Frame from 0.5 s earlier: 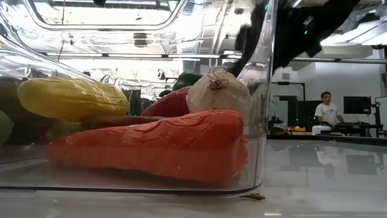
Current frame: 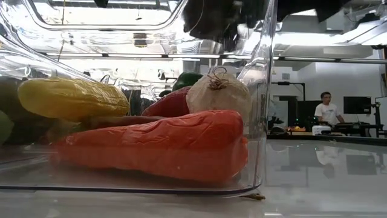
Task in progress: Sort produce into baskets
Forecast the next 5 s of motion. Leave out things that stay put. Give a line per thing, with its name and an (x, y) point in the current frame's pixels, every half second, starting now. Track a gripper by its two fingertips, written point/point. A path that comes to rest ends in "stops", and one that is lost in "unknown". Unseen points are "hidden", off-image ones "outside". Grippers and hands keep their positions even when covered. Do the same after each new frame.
dark purple round vegetable: (210, 16) (163, 47) (115, 78) (104, 84) stops
robot's left gripper: outside outside outside (99, 6)/outside (93, 14)/(88, 1) (92, 18)/(85, 6) (96, 26)/(86, 11) (98, 50)/(91, 38) (98, 51)/(91, 41) stops
robot's right gripper: outside/(183, 31) (187, 17)/(192, 41) (265, 25)/(266, 41) (293, 38)/(291, 55) (300, 43)/(291, 60) (308, 16)/(299, 36) (308, 32)/(301, 52) (307, 36)/(300, 56) stops

